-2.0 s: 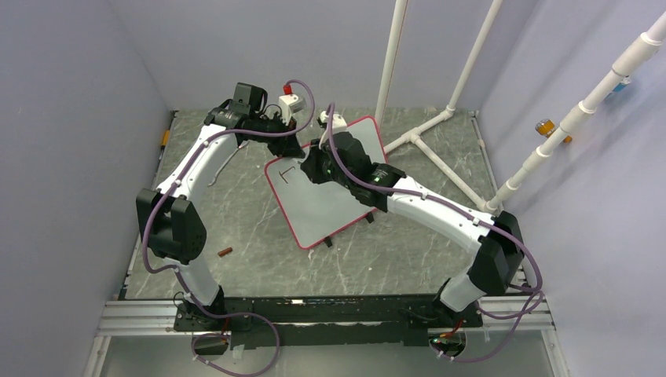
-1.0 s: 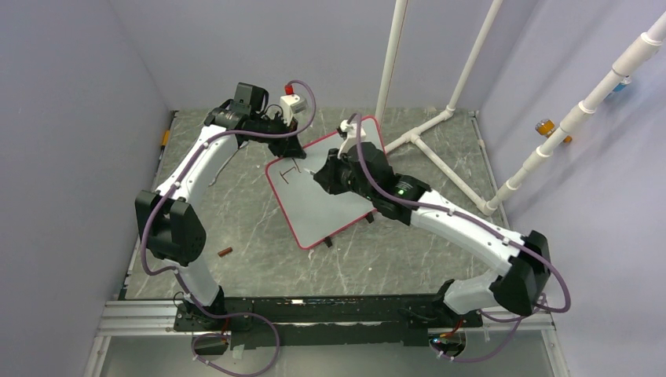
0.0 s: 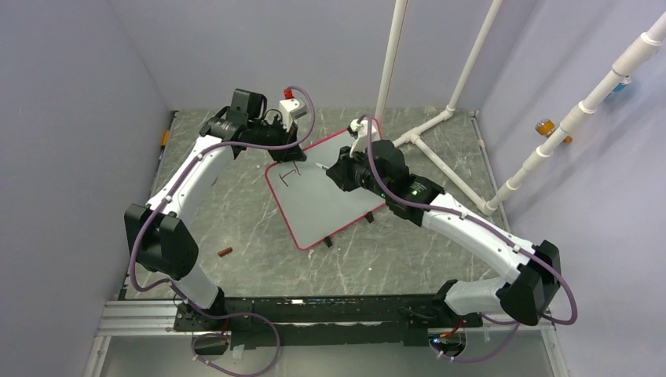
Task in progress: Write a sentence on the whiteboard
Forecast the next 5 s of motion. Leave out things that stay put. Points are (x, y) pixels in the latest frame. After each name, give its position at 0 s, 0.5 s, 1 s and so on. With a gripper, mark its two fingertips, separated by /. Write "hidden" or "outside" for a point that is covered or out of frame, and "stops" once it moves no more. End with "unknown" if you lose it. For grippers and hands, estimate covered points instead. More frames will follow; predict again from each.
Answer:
white marker: (326, 170) (318, 171) (315, 172) (314, 178) (317, 178) (318, 170) (317, 168) (319, 168) stops
robot's right gripper: (328, 171)/(330, 171) (319, 171)/(321, 170) (315, 170)/(318, 169) (315, 177)/(318, 176) (320, 177)/(322, 176) (320, 169)/(322, 168) (317, 168)/(319, 167) (316, 168)/(319, 168) (322, 166)/(324, 165) (328, 161)/(330, 161) (324, 165)/(326, 165)

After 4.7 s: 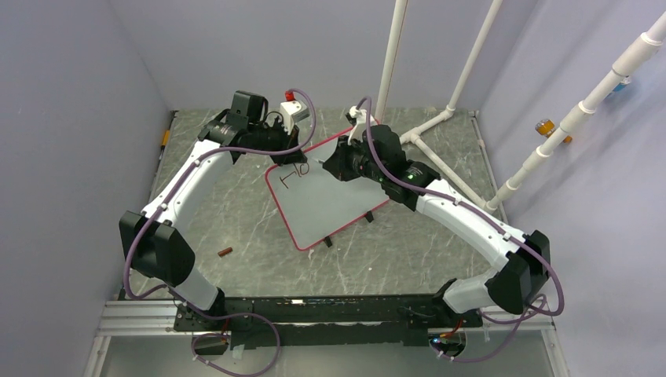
white marker: (323, 165) (322, 165) (329, 186) (324, 172) (322, 164) (323, 164) (326, 166) (325, 170) (325, 172) (330, 165) (331, 164)
robot's right gripper: (325, 164)/(327, 164) (324, 165)/(326, 165) (331, 186)/(334, 185) (327, 172)/(329, 171) (323, 164)/(325, 164) (325, 162)/(328, 162) (330, 169)/(333, 169) (329, 176)/(331, 175) (326, 172)/(328, 172) (333, 165)/(336, 164) (334, 165)/(336, 164)

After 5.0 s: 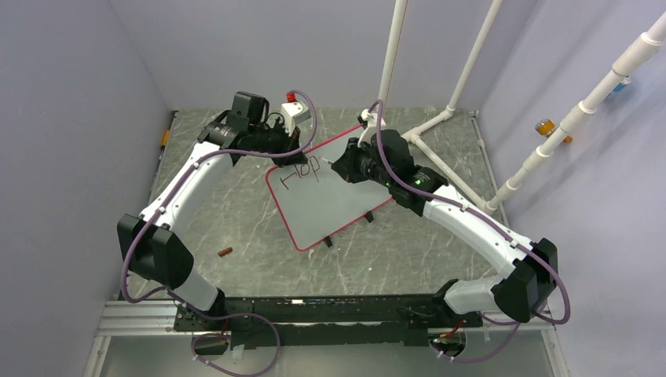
white marker: (331, 164) (337, 161) (335, 160) (330, 160) (333, 173) (345, 164) (352, 167) (346, 185) (334, 203) (324, 205) (306, 209)
robot's right gripper: (334, 165)/(337, 165) (340, 162)/(342, 162) (339, 157)/(341, 157) (331, 160)/(334, 160) (335, 173)/(337, 173) (349, 167)/(351, 167) (362, 163)/(364, 162) (351, 186)/(353, 185) (338, 208)/(340, 207) (325, 209)/(327, 207) (307, 210)/(309, 209)

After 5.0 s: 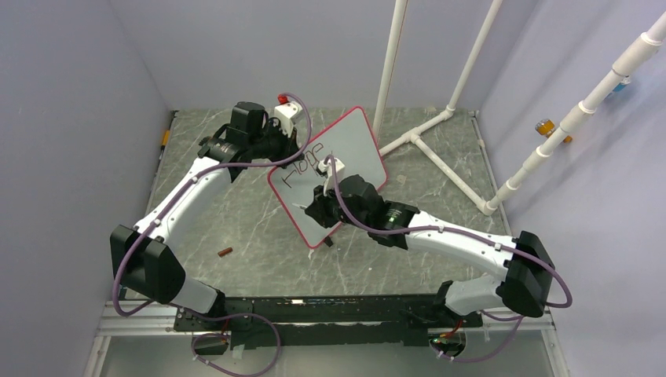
white marker: (305, 209) (302, 211) (307, 220) (316, 231) (314, 232) (309, 223) (311, 218) (307, 219) (301, 219) (302, 214) (312, 213)
robot's right gripper: (306, 210)/(308, 209) (303, 212)/(305, 210) (308, 221)/(310, 220) (320, 233)/(322, 232) (317, 234)/(319, 233) (309, 223)/(311, 221) (313, 218)/(315, 217) (309, 219)/(311, 217) (305, 222)/(307, 221) (305, 212)/(307, 211) (319, 214)/(321, 212)

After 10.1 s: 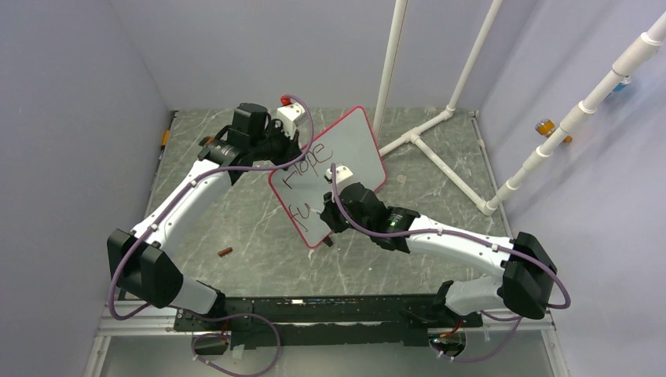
white marker: (322, 215) (324, 214) (325, 204) (320, 208) (325, 204) (323, 202) (321, 211) (328, 213) (331, 201) (330, 193) (327, 187)
robot's right gripper: (322, 214)/(324, 213) (325, 214)/(327, 212) (327, 205)/(329, 204) (321, 207)/(323, 206) (327, 205)/(329, 204) (324, 202)/(326, 201) (322, 210)/(324, 209) (332, 214)/(334, 213) (335, 199)/(337, 198) (333, 193)/(335, 192) (328, 186)/(330, 186)

